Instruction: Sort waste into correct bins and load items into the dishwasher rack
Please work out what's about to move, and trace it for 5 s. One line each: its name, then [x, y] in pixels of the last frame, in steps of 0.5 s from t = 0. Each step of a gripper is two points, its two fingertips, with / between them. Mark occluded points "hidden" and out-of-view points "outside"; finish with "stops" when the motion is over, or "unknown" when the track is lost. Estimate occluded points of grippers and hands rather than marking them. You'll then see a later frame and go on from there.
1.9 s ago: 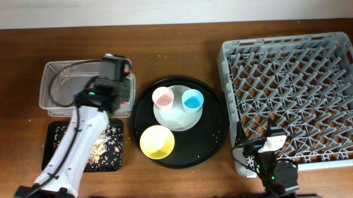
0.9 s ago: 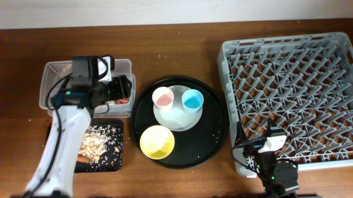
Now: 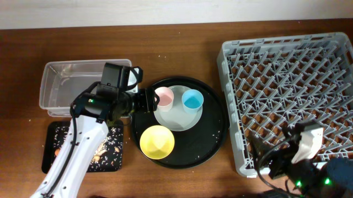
pink cup: [163, 98] [163, 98] [166, 94] [170, 89] [173, 81] [186, 98] [193, 105] [194, 104] [211, 96] [229, 89] [247, 81]
robot's left gripper: [140, 103]/[159, 100] [146, 96]/[161, 94] [151, 100]/[159, 99] [155, 99]/[155, 99] [161, 80]/[161, 80] [173, 92]/[173, 92] [183, 99]/[183, 99] [184, 97]/[184, 97] [184, 99]/[185, 100] [152, 88]/[157, 88] [147, 93]/[152, 93]
robot's right gripper: [249, 137]/[279, 130] [249, 128]/[282, 126] [244, 127]/[275, 127] [243, 128]/[274, 128] [215, 130]/[236, 117] [205, 132]/[215, 113] [198, 118]/[203, 102] [199, 117]/[203, 105] [199, 109]/[202, 98] [213, 97]/[224, 92] [244, 85]/[257, 84]

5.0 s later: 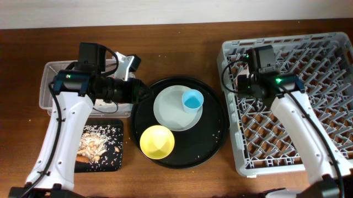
blue cup: [192, 101] [192, 101] [192, 101] [192, 101] [193, 99] [194, 95] [195, 89] [201, 89] [205, 91] [206, 92] [201, 104]
robot's left gripper: [147, 93]/[152, 93] [147, 97]/[152, 97] [148, 94]/[154, 94] [171, 90]/[188, 91] [173, 92]/[190, 93] [179, 95]/[184, 95] [184, 88]/[184, 88] [192, 83]/[192, 83] [198, 86]/[198, 86] [202, 90]/[202, 90] [194, 91]/[197, 90]
robot's right gripper: [244, 85]/[257, 84] [243, 84]/[256, 84] [240, 80]/[266, 81] [246, 94]/[277, 95] [246, 94]/[277, 95] [246, 95]/[277, 95] [246, 97]/[276, 97] [213, 106]/[229, 96] [208, 105]/[214, 91] [209, 101]/[213, 89] [222, 92]/[229, 84]

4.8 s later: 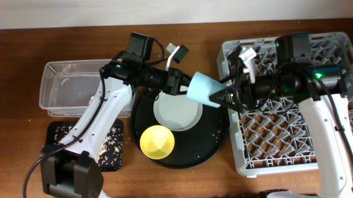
blue cup: [206, 90] [194, 125] [189, 138] [189, 138] [190, 138] [191, 138] [191, 139] [200, 114] [210, 90] [214, 92] [214, 91]
pale grey plate: [178, 108] [178, 108] [178, 108] [178, 108] [178, 105] [181, 101] [184, 101] stops
robot's left gripper: [201, 89]/[202, 89] [183, 90]/[186, 90] [171, 128]/[182, 130] [175, 134]/[186, 135] [183, 133]/[193, 133] [192, 134]/[195, 134] [197, 137]/[197, 137] [182, 74]/[182, 74] [205, 88]/[205, 88] [210, 92]/[210, 92] [212, 92]/[212, 92]
robot's right gripper: [211, 97]/[216, 86] [236, 94]/[249, 91] [241, 105]/[263, 103] [238, 111]/[261, 109] [238, 111]/[261, 109] [238, 111]/[261, 109] [238, 111]/[261, 109] [224, 104]/[232, 95] [222, 102]/[228, 90] [218, 101]/[222, 90] [216, 102]/[220, 91]

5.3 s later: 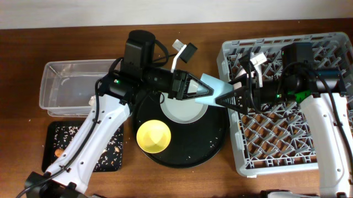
blue cup: [213, 91] [242, 91] [268, 110] [253, 123] [252, 124] hidden [252, 124] stops
yellow bowl: [154, 136] [154, 136] [154, 136] [154, 136] [154, 136] [154, 136] hidden hidden [222, 71] [251, 67] [281, 64]
robot's left gripper: [212, 91]/[213, 92] [191, 84]/[195, 83] [172, 93]/[177, 92] [166, 94]/[172, 92] [142, 117]/[149, 116] [100, 111]/[108, 107] [84, 120]/[109, 106] stops
robot's right gripper: [217, 100]/[219, 91] [233, 96]/[242, 92] [265, 111]/[281, 116] [250, 116]/[272, 122] [234, 110]/[253, 114] [168, 127]/[183, 117] [136, 152]/[144, 142] [143, 150]/[145, 147] [148, 127]/[148, 127] [277, 57]/[277, 57] [283, 60]/[283, 60]

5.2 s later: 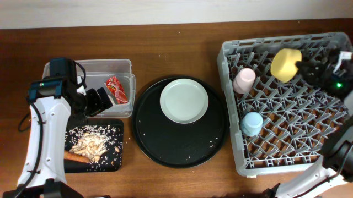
yellow bowl: [286, 65] [295, 74] stops
pale grey plate: [184, 101] [184, 101] [184, 101] [192, 99] [232, 93] [272, 87] [283, 86] [281, 88] [284, 92] stops
robot's right gripper: [297, 65]/[297, 65] [328, 83]/[327, 86] [198, 81]/[204, 80] [159, 112]/[164, 108] [162, 114]/[162, 113] [239, 76]/[239, 76] [280, 77]/[280, 77] [276, 78]/[276, 78] [280, 79]/[291, 83] [269, 69]/[291, 74] [234, 85]/[261, 78]

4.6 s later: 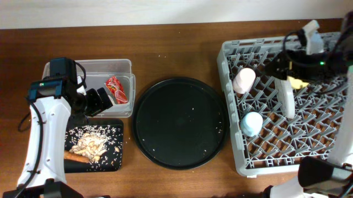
robot's left gripper: [84, 120]/[110, 105] [84, 120]/[110, 105] [84, 120]/[110, 105] [84, 120]/[110, 105] [84, 120]/[110, 105] [84, 120]/[110, 105] [85, 120]/[110, 105] [85, 129]/[111, 114] [83, 145]/[108, 129] [92, 132]/[114, 123] [93, 128]/[119, 124]
robot's right gripper: [262, 71]/[285, 74] [234, 85]/[261, 78] [249, 95]/[281, 83] [268, 122]/[314, 100] [234, 127]/[265, 111] [232, 128]/[260, 117] stops

